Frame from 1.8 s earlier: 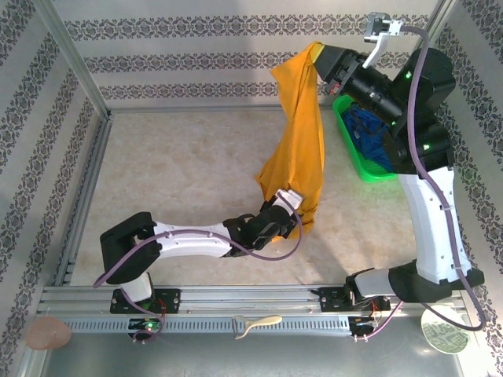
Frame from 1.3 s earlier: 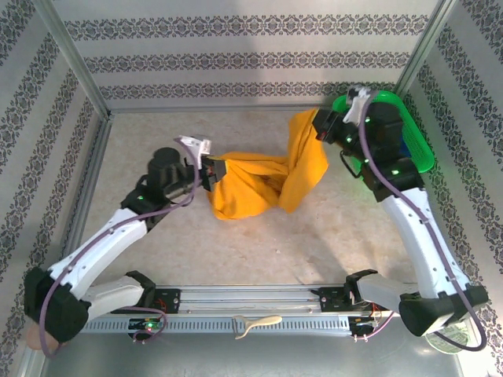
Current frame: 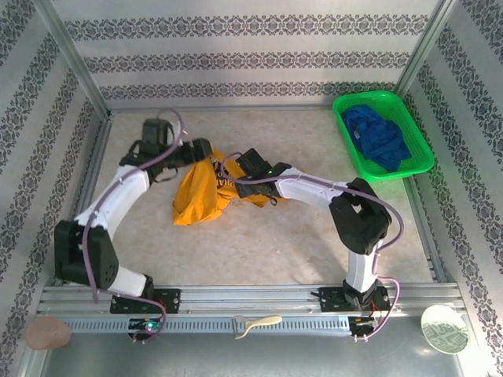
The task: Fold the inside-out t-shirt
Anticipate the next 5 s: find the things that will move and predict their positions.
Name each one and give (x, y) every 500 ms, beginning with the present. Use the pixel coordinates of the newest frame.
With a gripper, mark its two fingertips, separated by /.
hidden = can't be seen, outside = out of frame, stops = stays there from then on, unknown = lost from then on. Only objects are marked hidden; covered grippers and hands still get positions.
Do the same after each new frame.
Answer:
orange t-shirt: (224, 188) (240, 188) (256, 198) (261, 204) (261, 203) (263, 203) (269, 205) (271, 204) stops
robot's left gripper: (196, 154)/(211, 149) (208, 201)/(213, 200) (212, 185)/(212, 185) (203, 207)/(219, 203) (216, 190)/(233, 186) (221, 217)/(222, 217) (214, 203)/(230, 201) (245, 191)/(262, 197) (251, 182)/(268, 190) (254, 177)/(270, 187) (276, 188)/(276, 188)
robot's right gripper: (244, 186)/(263, 180) (267, 185)/(267, 185) (312, 166)/(313, 166) (289, 167)/(305, 166) (257, 205)/(275, 203) (272, 186)/(272, 186) (283, 177)/(284, 177) (282, 182)/(282, 182) (283, 184)/(283, 184) stops

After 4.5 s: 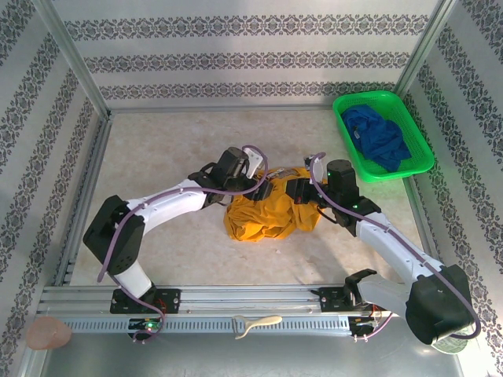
orange t-shirt: (271, 203) (273, 203) (273, 204) (277, 203) (278, 203) (277, 203) (267, 190) (262, 185) (259, 181) (257, 178) (260, 181)
robot's left gripper: (253, 177)/(270, 187) (275, 188)/(275, 188) (256, 161)/(258, 162) (257, 165)/(270, 174) (272, 178)/(282, 189) (275, 178)/(275, 178) (263, 158)/(263, 158) (266, 158)/(266, 158) (258, 132)/(258, 132) (261, 135)/(261, 135) (262, 136)/(262, 136)
robot's right gripper: (283, 185)/(284, 185) (285, 184)/(286, 184) (295, 184)/(295, 184) (291, 180)/(292, 180) (290, 180)/(291, 180) (294, 184)/(305, 185) (304, 184)/(320, 190) (275, 181)/(282, 184) (304, 211)/(315, 218) (282, 171)/(302, 171) (269, 167)/(270, 167)

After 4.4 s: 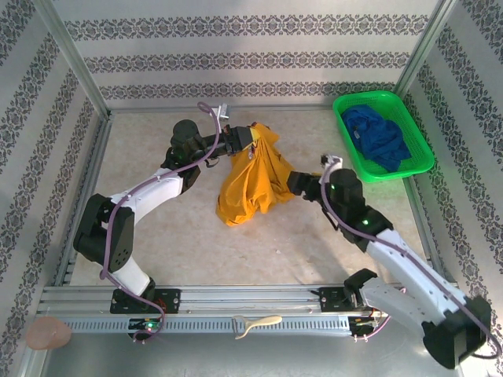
orange t-shirt: (256, 177) (259, 181) (262, 184) (265, 186) (266, 185) (267, 188) (267, 182) (267, 180) (268, 182) (269, 185) (270, 187)
robot's left gripper: (260, 134)/(260, 134) (263, 137)/(263, 137) (240, 133)/(240, 133) (225, 156)/(235, 151) (252, 165)/(263, 165) (267, 161)/(267, 161) (265, 133)/(265, 133) (263, 139)/(263, 139) (258, 141)/(258, 141) (245, 145)/(249, 137) (252, 175)/(265, 178)
robot's right gripper: (291, 173)/(311, 176) (266, 167)/(275, 167) (275, 166)/(276, 166) (276, 164)/(277, 164) (277, 161)/(277, 161) (278, 166)/(283, 167) (291, 180)/(300, 184) (271, 166)/(283, 164) (272, 159)/(272, 159) (289, 157)/(289, 157) (289, 157)/(289, 157)

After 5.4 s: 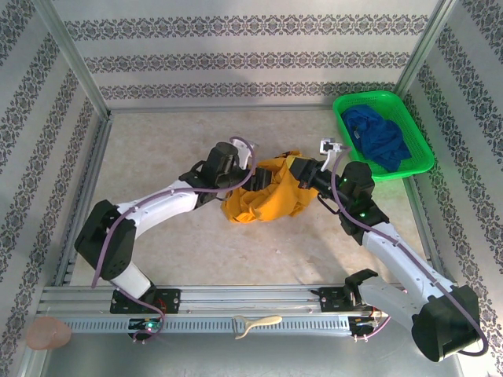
robot's left gripper: (254, 169)/(270, 175) (276, 164)/(276, 164) (268, 143)/(268, 143) (261, 146)/(261, 146) (264, 149)/(264, 149) (255, 145)/(255, 145) (238, 157)/(246, 153) (264, 149)/(270, 149) (276, 146)/(276, 146) (278, 121)/(278, 121) (270, 133)/(270, 133)
robot's right gripper: (288, 158)/(288, 158) (306, 156)/(306, 156) (297, 162)/(306, 167) (278, 152)/(298, 150) (284, 154)/(286, 154) (278, 154)/(278, 154) (277, 144)/(277, 144) (277, 145)/(277, 145) (282, 145)/(283, 146) (287, 162)/(303, 165) (270, 161)/(291, 156)

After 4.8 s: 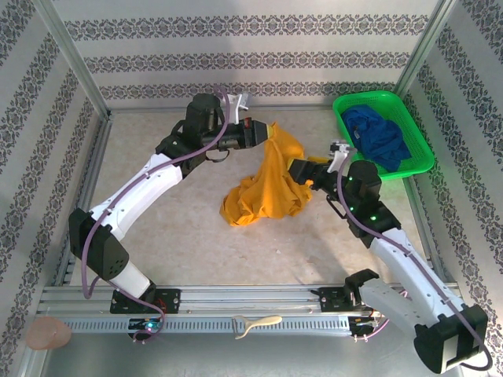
orange t-shirt: (272, 181) (275, 183) (276, 184) (273, 187) (273, 189) (271, 187) (270, 185) (269, 187) (271, 187) (271, 190) (270, 194)
robot's left gripper: (272, 132)/(272, 132) (281, 140)/(284, 140) (256, 139)/(267, 136) (269, 137)/(278, 137) (279, 150)/(288, 149) (280, 138)/(280, 138) (265, 130)/(265, 130) (264, 138)/(264, 138) (260, 141)/(260, 141) (240, 145)/(250, 146) (263, 168)/(278, 177)
robot's right gripper: (290, 159)/(307, 159) (271, 155)/(277, 154) (287, 162)/(287, 162) (277, 169)/(277, 169) (275, 171)/(275, 171) (279, 180)/(279, 179) (290, 175)/(303, 173) (282, 151)/(296, 154) (298, 148)/(298, 148) (291, 154)/(291, 154) (291, 158)/(291, 158)

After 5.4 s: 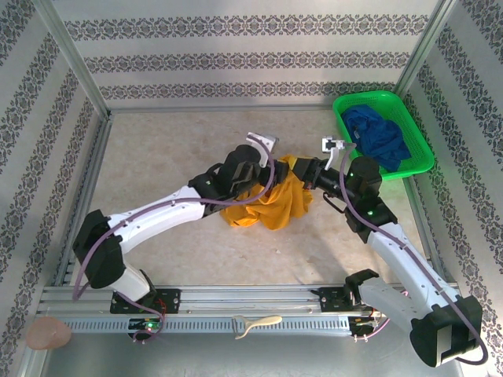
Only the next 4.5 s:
orange t-shirt: (270, 194) (270, 193) (270, 191) (270, 187) (268, 186) (269, 184) (271, 189) stops
robot's left gripper: (268, 155)/(285, 163) (250, 164)/(251, 164) (269, 149)/(269, 149) (271, 140)/(271, 140) (268, 137)/(268, 137) (267, 135)/(266, 135) (241, 151)/(248, 149) (260, 173)/(273, 173) (265, 172)/(279, 173) (275, 172)/(275, 172)
robot's right gripper: (289, 159)/(290, 159) (297, 157)/(297, 157) (288, 161)/(289, 161) (298, 152)/(305, 155) (280, 153)/(293, 150) (275, 151)/(276, 150) (287, 156)/(287, 156) stops

